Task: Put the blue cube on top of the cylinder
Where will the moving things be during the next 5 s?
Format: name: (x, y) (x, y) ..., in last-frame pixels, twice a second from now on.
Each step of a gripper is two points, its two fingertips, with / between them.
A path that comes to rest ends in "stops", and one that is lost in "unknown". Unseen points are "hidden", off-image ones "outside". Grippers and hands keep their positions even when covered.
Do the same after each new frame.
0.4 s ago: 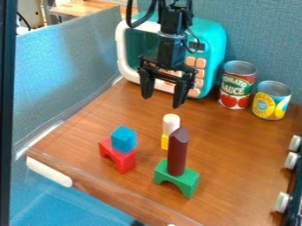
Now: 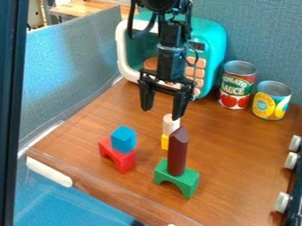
blue cube: (124, 139) (124, 139) (124, 139) (123, 139) (121, 139) (119, 139) (132, 132) (152, 115) (162, 110) (168, 109) (172, 109)
robot gripper: (146, 109)/(176, 119) (133, 114)/(161, 125) (120, 119)/(147, 131) (113, 124)/(138, 135) (109, 128)/(132, 137) (107, 132)/(126, 139) (119, 125)/(138, 132) (139, 108)/(158, 115) (149, 103)/(168, 110) (156, 102)/(175, 109) (160, 102)/(180, 109)

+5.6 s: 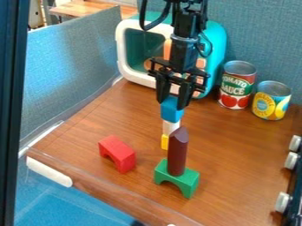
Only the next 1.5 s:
robot gripper: (161, 102)/(180, 109) (156, 101)/(183, 111) (155, 99)/(185, 110) (132, 92)/(163, 102)

